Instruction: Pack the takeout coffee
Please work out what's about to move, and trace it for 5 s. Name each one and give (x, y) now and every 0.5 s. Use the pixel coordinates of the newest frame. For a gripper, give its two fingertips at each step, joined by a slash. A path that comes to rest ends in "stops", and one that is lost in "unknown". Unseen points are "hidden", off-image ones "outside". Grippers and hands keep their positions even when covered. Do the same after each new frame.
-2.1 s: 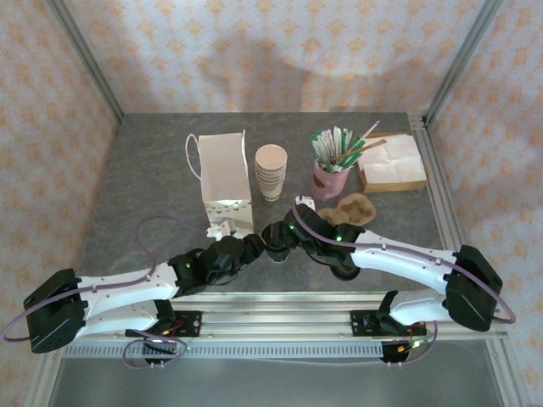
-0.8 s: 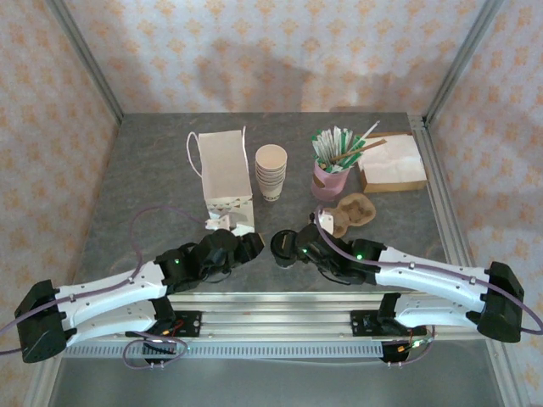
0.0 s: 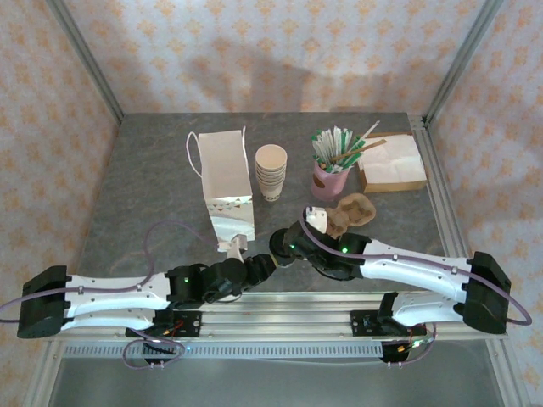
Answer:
robot's left gripper: (269, 266)/(276, 262) (271, 263)/(278, 258) (272, 263)/(279, 258) (272, 261)/(278, 255) (272, 261)/(278, 256) (269, 263)/(273, 257) (264, 263)/(269, 256) (246, 251)/(255, 245) (226, 240)/(239, 237) (219, 235)/(233, 231) (217, 237)/(231, 233)
robot's right gripper: (291, 238)/(306, 239) (290, 237)/(304, 238) (289, 237)/(302, 239) (288, 237)/(301, 239) (287, 237)/(300, 240) (287, 237)/(299, 240) (285, 237)/(298, 239) (284, 236)/(298, 238) (291, 226)/(312, 228) (349, 221)/(360, 230) (341, 214)/(351, 222)

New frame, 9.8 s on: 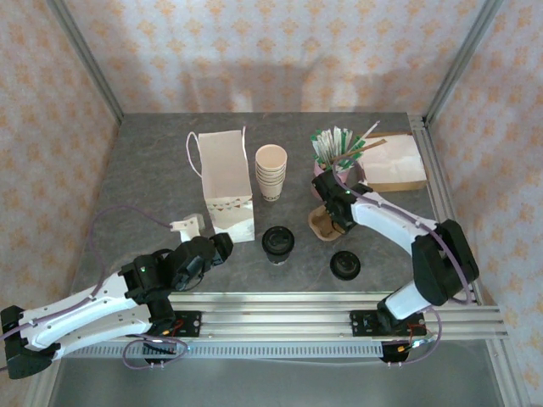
brown pulp cup carrier: (339, 215) (347, 216) (336, 223) (329, 227) (329, 227) (329, 226) (329, 226) (327, 225) stops
robot's left gripper: (214, 242)/(228, 237) (197, 223)/(213, 220) (155, 174)/(185, 169) (156, 162)/(183, 155) (164, 186)/(190, 178) (158, 193)/(184, 185) (154, 194)/(181, 187) (153, 195)/(180, 188) stops
robot's right gripper: (341, 209)/(347, 216) (349, 209)/(356, 214) (363, 182)/(371, 184) (363, 201)/(376, 202) (350, 222)/(357, 229) (339, 221)/(340, 232) (331, 215)/(332, 227) (328, 213)/(328, 225) (321, 215)/(323, 227) (323, 218)/(324, 229) (320, 200)/(333, 203)

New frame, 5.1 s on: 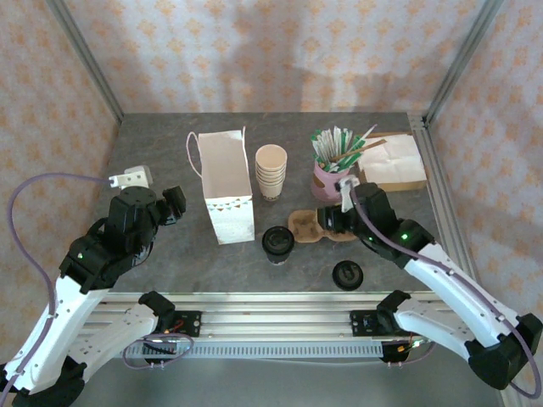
brown pulp cup carrier: (324, 226) (324, 226) (324, 226) (324, 226) (324, 226) (324, 226) (322, 226) (321, 225) (321, 219) (322, 205) (316, 186)
robot's left gripper: (148, 196)/(176, 189) (148, 196)/(176, 191) (148, 199)/(176, 194) (147, 200)/(175, 195) (147, 201)/(175, 195) (148, 202)/(176, 197) (149, 203)/(176, 197) (149, 203)/(176, 197) (149, 203)/(176, 197) (142, 190)/(171, 184) (144, 168)/(172, 158)
robot's right gripper: (320, 210)/(334, 207) (333, 240)/(335, 228) (326, 232)/(325, 222) (325, 233)/(324, 221) (326, 233)/(325, 220) (325, 232)/(324, 219) (324, 231)/(323, 218) (323, 231)/(322, 220) (322, 224)/(322, 215) (321, 210)/(324, 200) (321, 192)/(326, 187)

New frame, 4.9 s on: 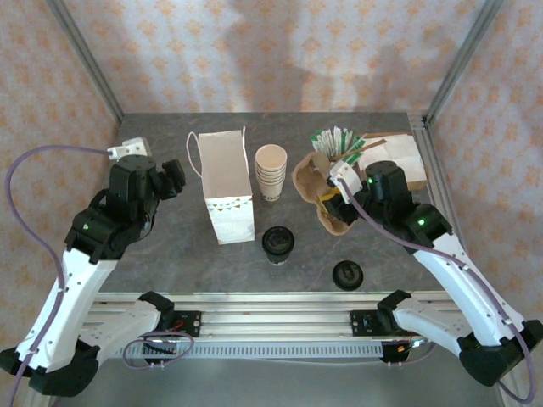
white paper bag: (227, 185) (227, 185) (227, 185) (227, 185) (228, 187) (228, 187) (228, 187) (222, 188) (212, 190) (203, 191) (202, 193)
brown pulp cup carrier: (323, 193) (289, 159) (227, 154) (227, 135) (228, 155) (228, 165) (226, 166) (222, 165) (215, 163) (211, 161) (216, 155)
robot's left gripper: (143, 172)/(172, 164) (138, 162)/(163, 147) (151, 153)/(175, 140) (170, 150)/(194, 140) (179, 147)/(189, 143) (184, 142)/(189, 141) (185, 142)/(189, 141) (186, 142)/(188, 141) (189, 144)/(191, 144) (183, 146)/(186, 145) (176, 148)/(178, 147)
robot's right gripper: (324, 197)/(330, 192) (292, 162)/(297, 159) (233, 159)/(237, 156) (229, 139)/(233, 138) (224, 140)/(229, 140) (226, 145)/(233, 144) (217, 168)/(229, 165) (219, 179)/(226, 176) (216, 172)/(219, 171) (215, 159)/(216, 158) (223, 157)/(224, 156)

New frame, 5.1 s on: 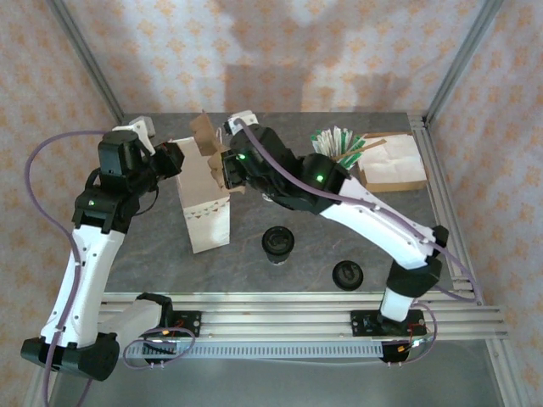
brown pulp cup carrier: (217, 153) (266, 153) (326, 214) (329, 231) (334, 232) (332, 232) (329, 232) stops
robot's right gripper: (227, 155)/(228, 154) (282, 158)/(283, 158) (333, 214)/(334, 214) (329, 231)/(330, 231) (325, 239)/(326, 239) (309, 238)/(323, 235) (325, 227)/(343, 226) (323, 230)/(337, 227) (322, 232)/(336, 228) stops

